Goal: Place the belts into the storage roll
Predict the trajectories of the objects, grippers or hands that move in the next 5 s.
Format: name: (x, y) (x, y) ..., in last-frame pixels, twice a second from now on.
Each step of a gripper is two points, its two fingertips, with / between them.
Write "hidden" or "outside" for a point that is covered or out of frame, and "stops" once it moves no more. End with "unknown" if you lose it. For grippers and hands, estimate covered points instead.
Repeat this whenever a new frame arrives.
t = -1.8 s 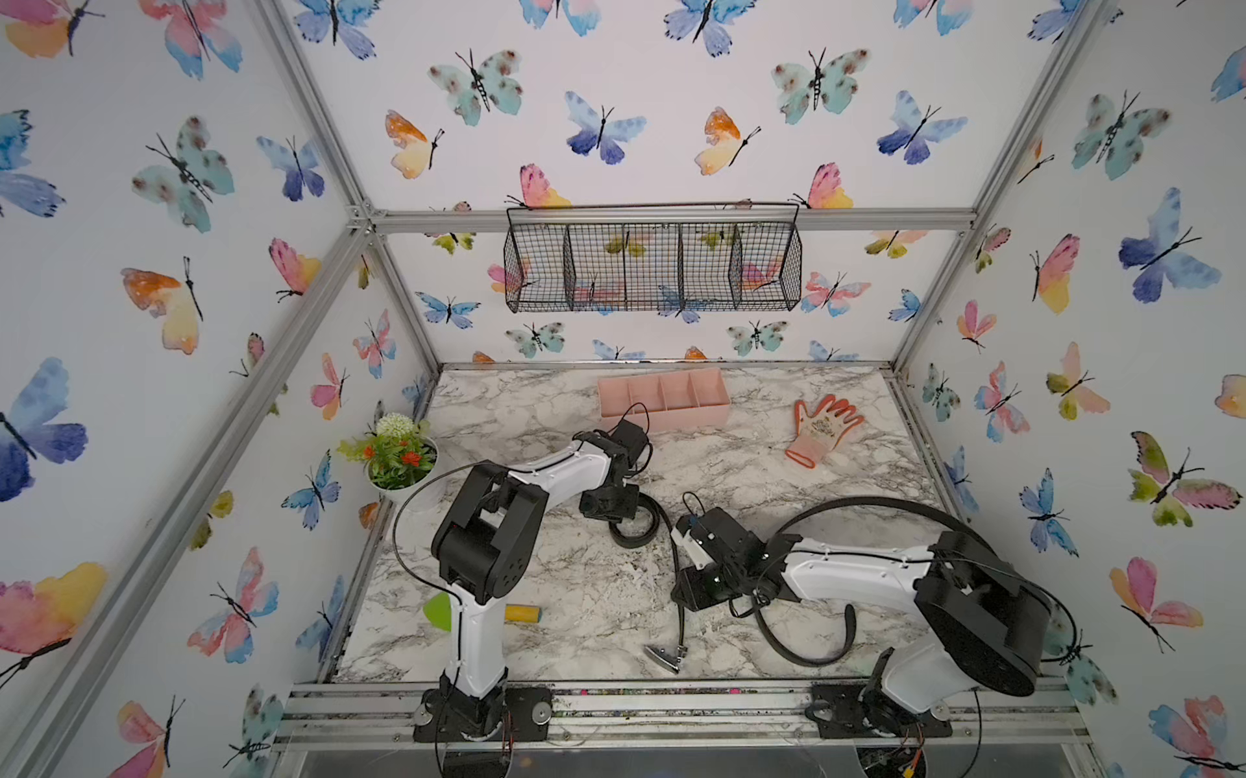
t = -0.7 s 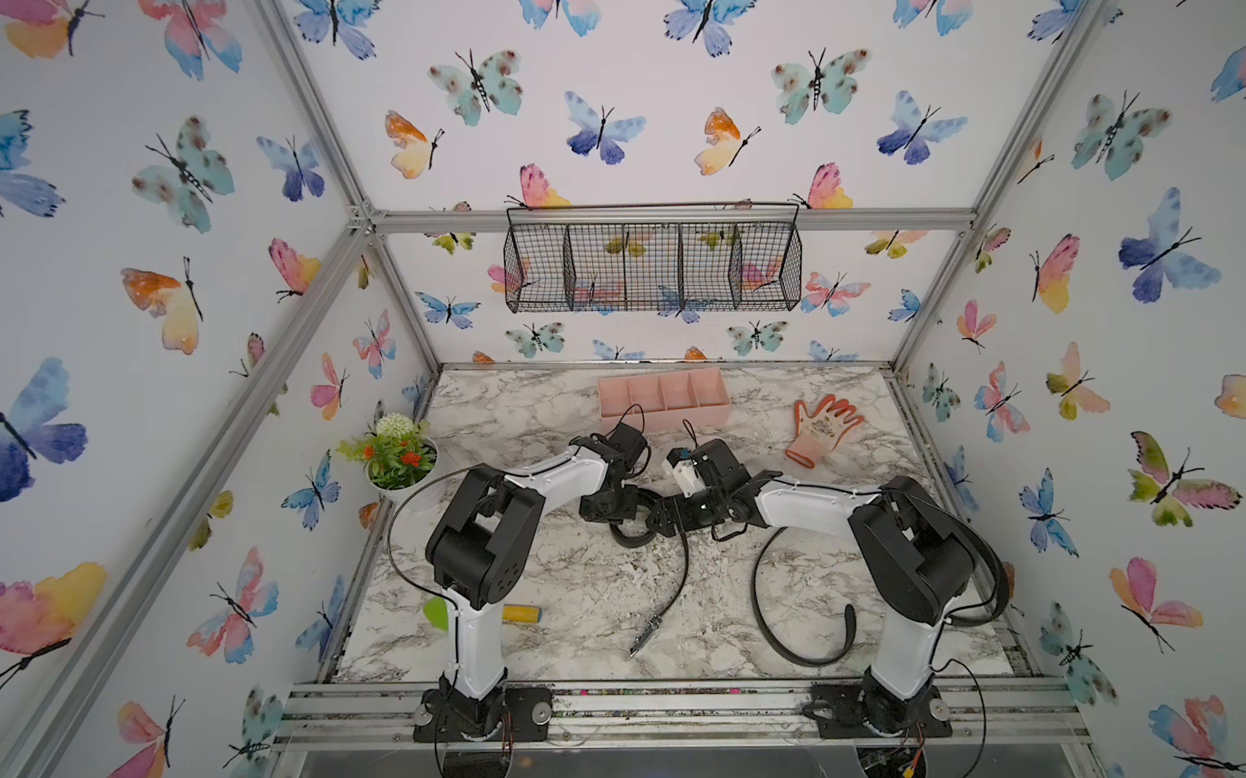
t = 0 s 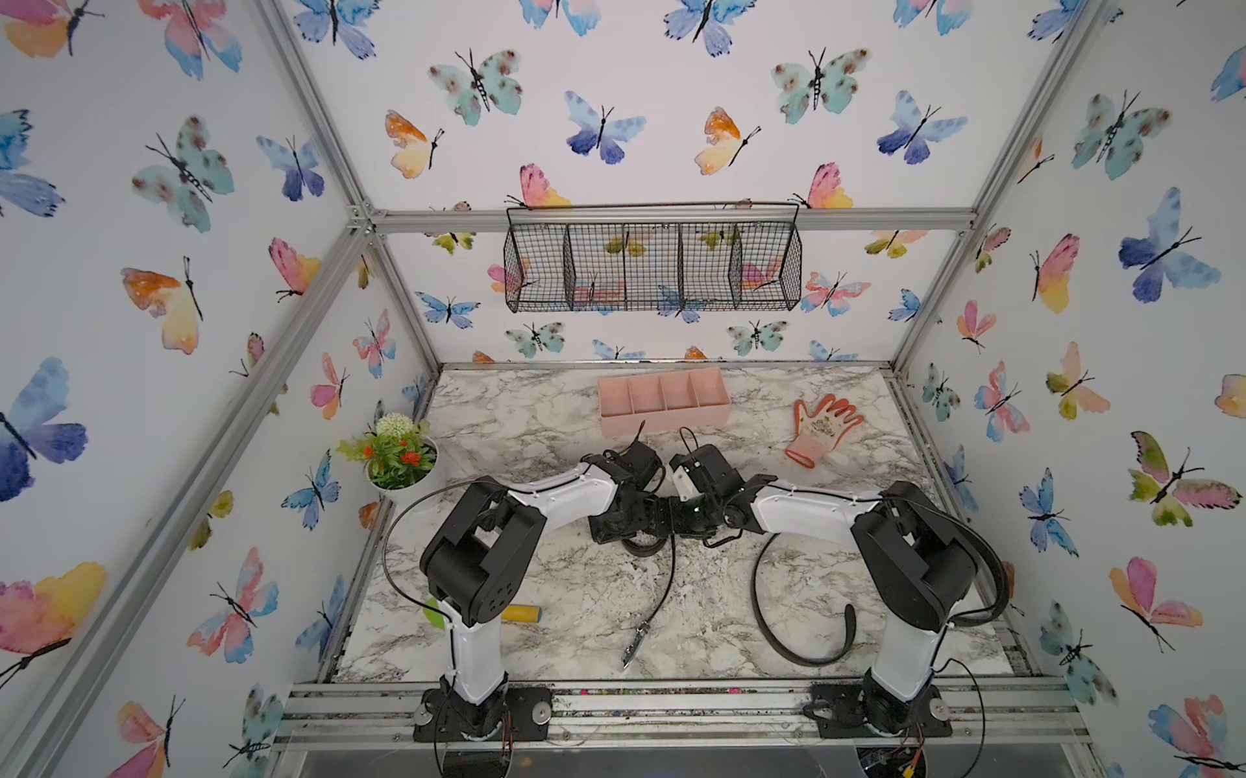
robot's left gripper: (622, 535)/(625, 534) (630, 546)/(633, 544) (620, 547)/(623, 546) (620, 548)/(623, 547) (621, 548)/(624, 547) (615, 558)/(626, 553) (579, 528)/(616, 507) (597, 523)/(628, 513) (620, 527)/(643, 525) (639, 533)/(656, 533) (649, 534)/(658, 534)

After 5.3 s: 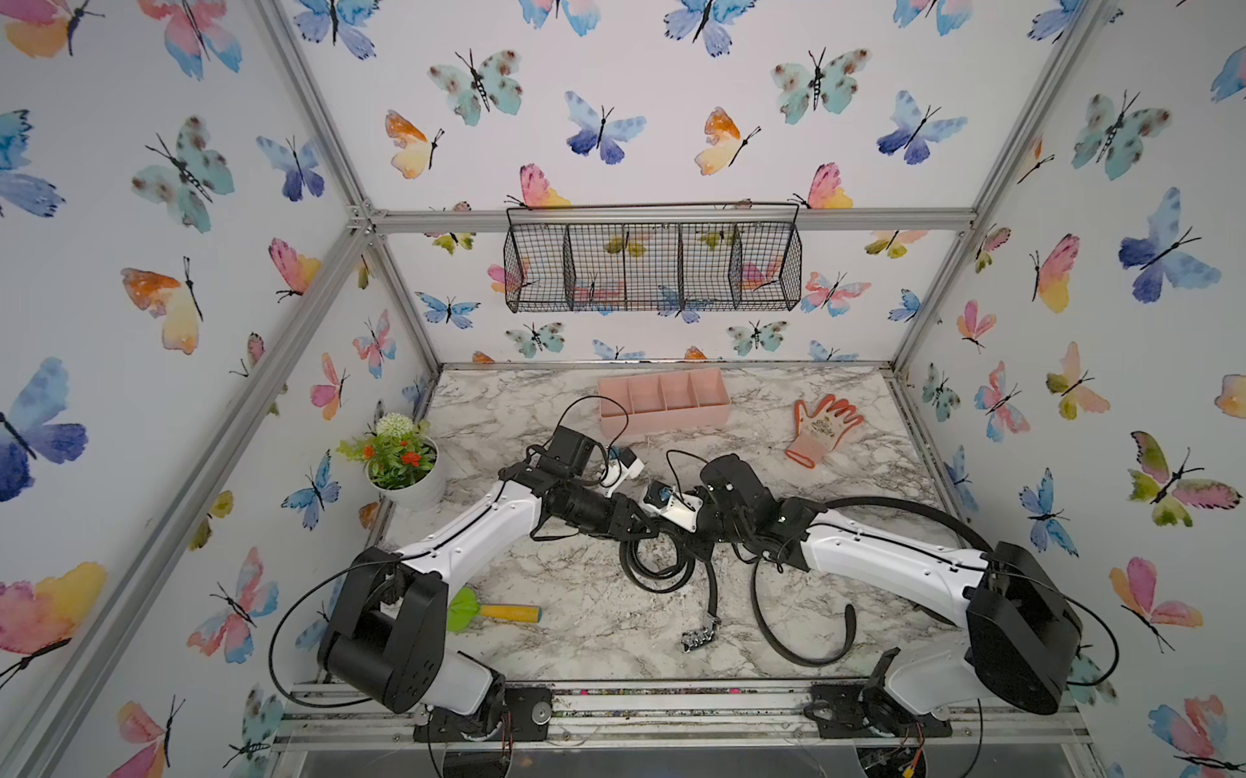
black belt with silver buckle: (668, 568) (662, 560) (655, 540) (650, 516) (656, 505) (666, 492) (671, 489) (669, 492) (669, 494) (674, 494) (683, 497)
robot's left gripper: (647, 533)/(657, 534) (633, 524)/(644, 526) (630, 503)/(643, 509) (638, 495)/(652, 502) (650, 477)/(665, 487) (659, 467)/(674, 478) (664, 460)/(679, 471) (661, 459)/(676, 470) (653, 464)/(676, 479) (635, 453)/(684, 483) (657, 468)/(701, 499)
robot's right gripper: (655, 524)/(658, 518) (668, 510)/(685, 484) (676, 513)/(693, 490) (679, 527)/(701, 499) (678, 510)/(702, 483) (671, 485)/(694, 465) (671, 471)/(685, 463) (667, 473)/(672, 472) (668, 475)/(671, 473) (681, 469)/(686, 466) (690, 474)/(695, 468)

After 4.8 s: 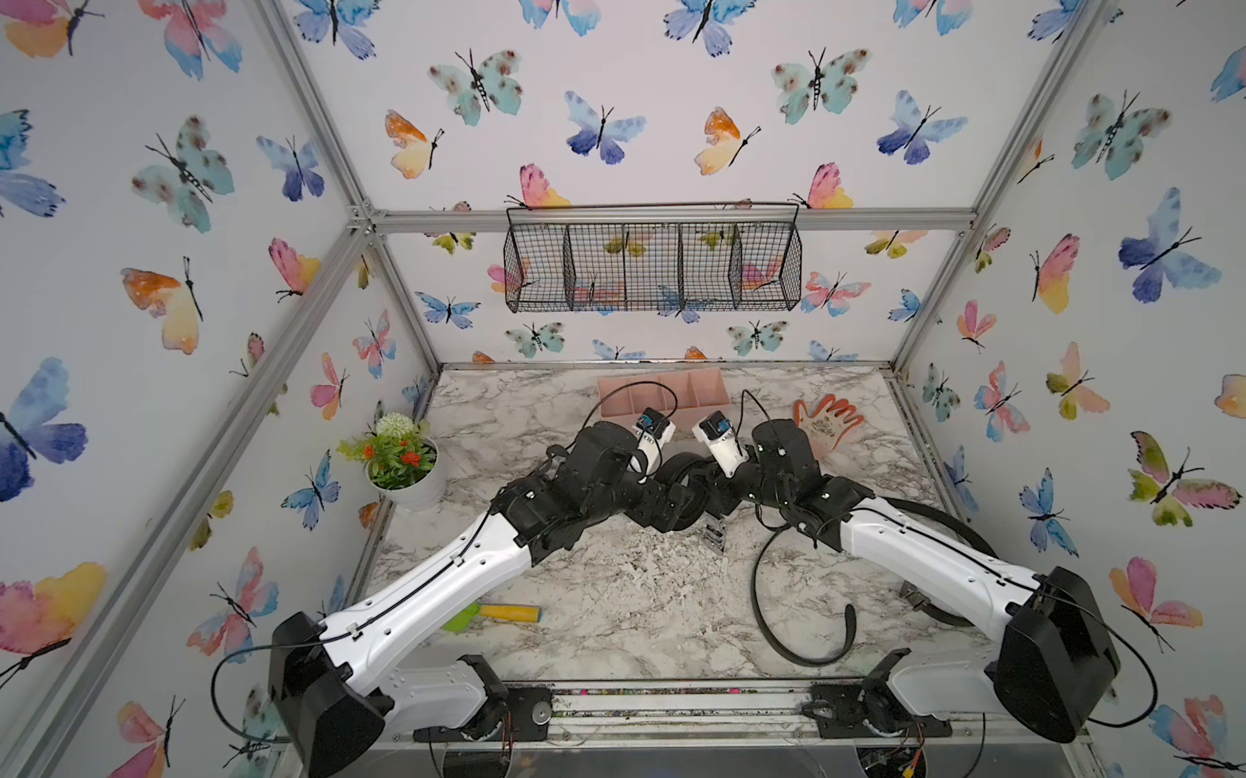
black belt with silver buckle: (679, 496) (688, 498) (690, 499) (671, 488) (649, 445) hidden hidden (615, 387) hidden hidden hidden
robot's left gripper: (646, 464)/(691, 494) (668, 473)/(705, 500) (686, 481)/(700, 491) (665, 476)/(679, 485) (635, 434)/(651, 440) (602, 390)/(618, 392) (592, 373)/(608, 373) (590, 369)/(605, 368) (594, 382)/(609, 381) stops
robot's right gripper: (687, 471)/(692, 466) (694, 475)/(699, 469) (697, 478)/(702, 471) (683, 477)/(720, 448) (702, 468)/(743, 443) (708, 486)/(749, 463) (713, 492)/(755, 469) stops

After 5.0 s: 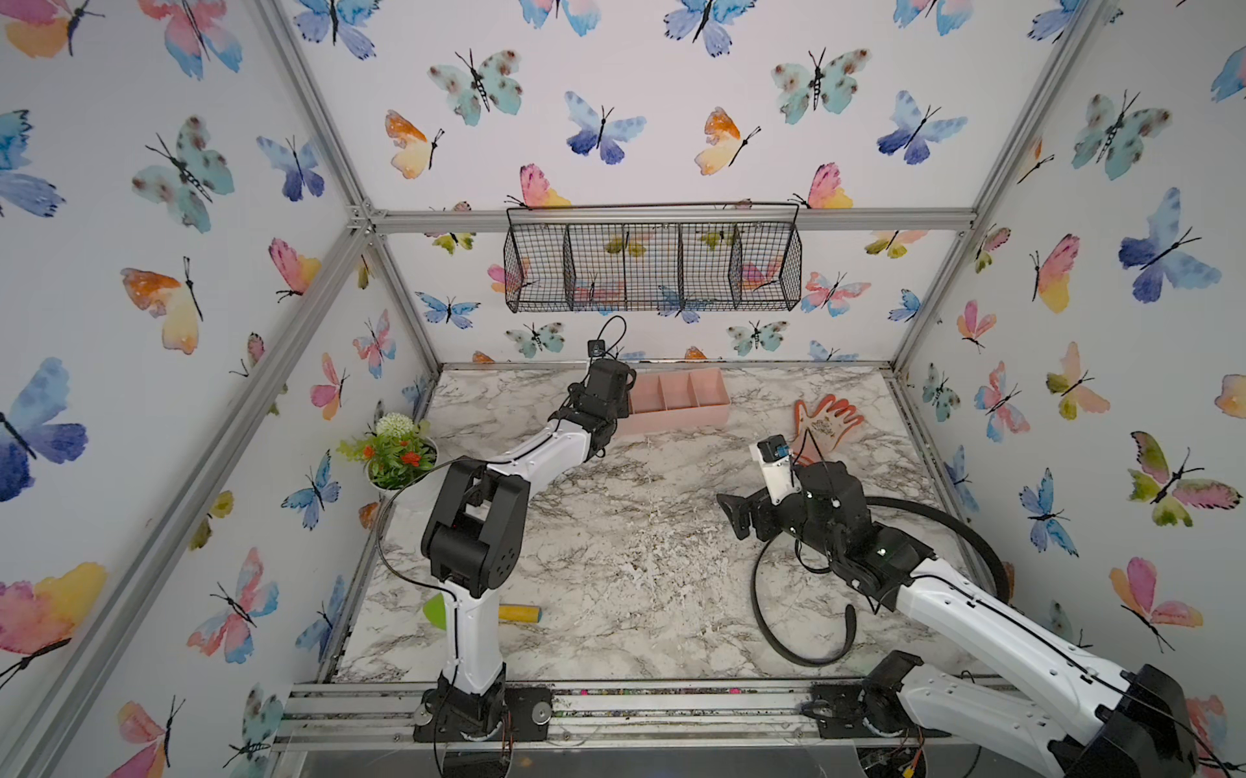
robot's left gripper: (592, 386)/(605, 385) (597, 384)/(611, 383) (598, 388)/(611, 386) (604, 396)/(617, 394) (607, 400)/(620, 398) (607, 387)/(620, 386) (592, 394)/(632, 391) (577, 396)/(622, 390) (553, 454)/(602, 442) (576, 470)/(624, 464) (610, 499)/(656, 506)
robot's right gripper: (719, 495)/(761, 472) (718, 498)/(760, 475) (718, 502)/(759, 480) (717, 502)/(759, 480) (717, 502)/(759, 480) (716, 501)/(758, 479) (716, 500)/(757, 477) (723, 504)/(767, 493) (719, 554)/(763, 551) (738, 547)/(787, 546) (726, 592)/(763, 594)

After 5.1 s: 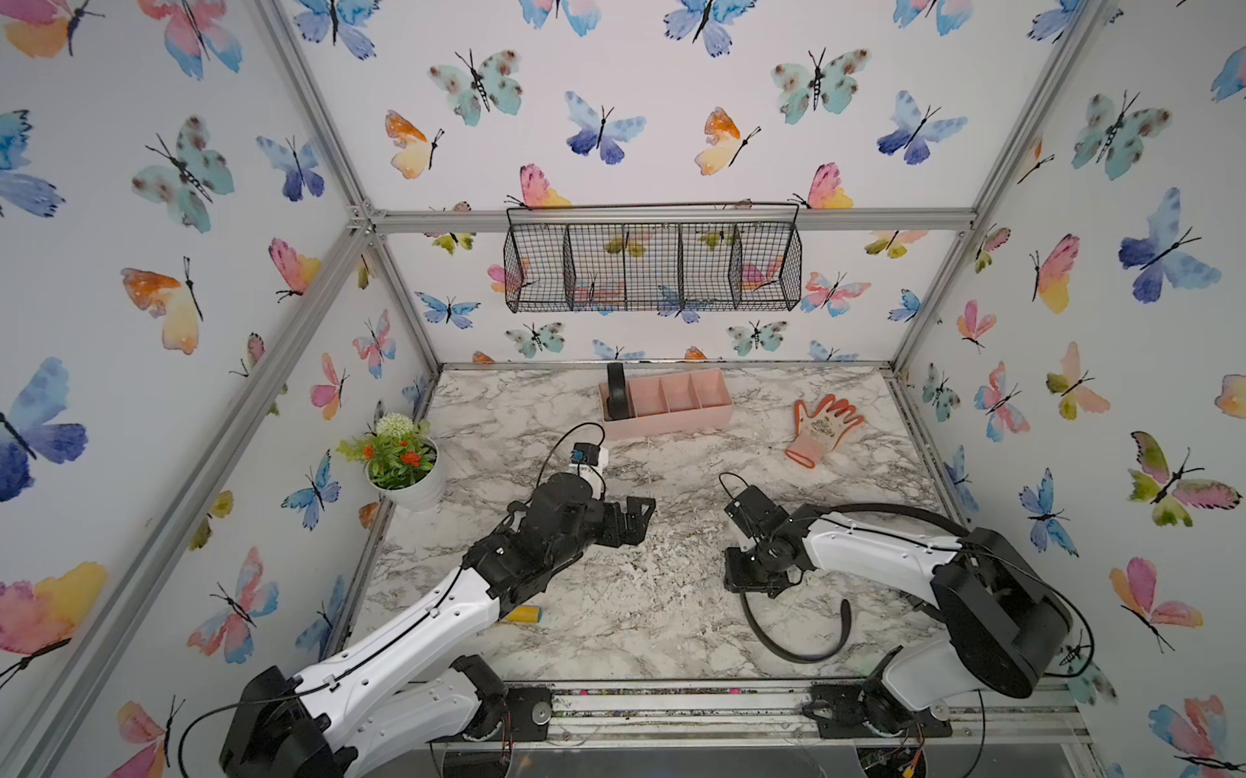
dark belt with dark buckle: (864, 572) (763, 521) (755, 522) (752, 523) stops
robot's left gripper: (605, 497)/(652, 503) (568, 508)/(617, 508) (558, 510)/(608, 508) (628, 500)/(668, 531) (662, 497)/(665, 548) (688, 499)/(682, 540) (693, 523)/(692, 527) (665, 533)/(665, 533) (659, 536)/(659, 537) (648, 539)/(648, 539) (637, 521)/(638, 521)
robot's right gripper: (718, 583)/(733, 583) (604, 543)/(605, 542) (648, 531)/(687, 510) (732, 477)/(777, 467) (736, 484)/(777, 479) (759, 488)/(802, 489) (759, 483)/(802, 487) (736, 460)/(776, 448) (727, 473)/(757, 446) (729, 489)/(756, 464) (749, 475)/(751, 474)

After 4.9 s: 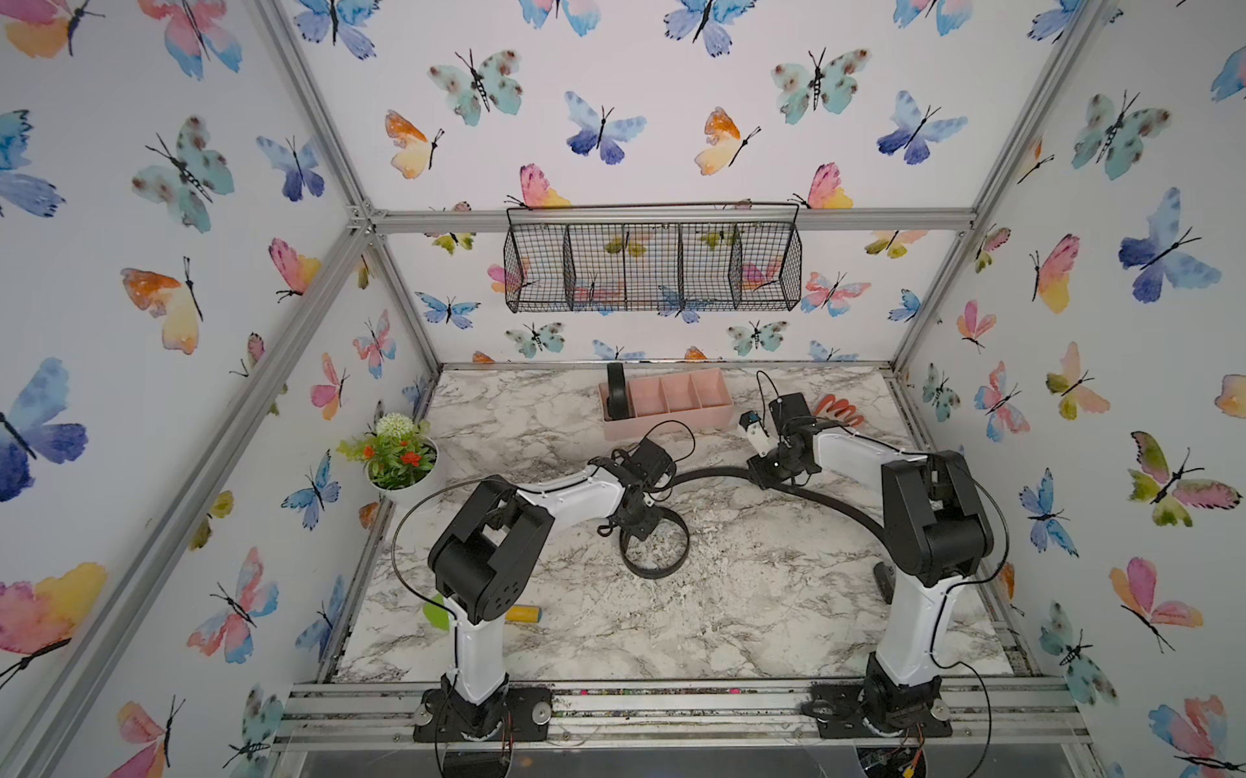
dark belt with dark buckle: (748, 525) (732, 543) (725, 558) (720, 548) (716, 540) (702, 532) (681, 536) (653, 538) stops
robot's left gripper: (639, 522)/(639, 522) (632, 508)/(632, 508) (633, 508)/(633, 508) (632, 509)/(632, 509) (629, 508)/(630, 508) (602, 497)/(602, 497) (618, 501)/(618, 501) (632, 509)/(633, 509) stops
robot's right gripper: (746, 474)/(754, 471) (731, 504)/(732, 504) (700, 519)/(701, 519) (697, 499)/(722, 498) (746, 513)/(792, 508) (768, 532)/(772, 532) (721, 565)/(722, 565) (666, 555)/(682, 556) (680, 535)/(700, 516) (653, 538)/(669, 515) (644, 535)/(656, 516)

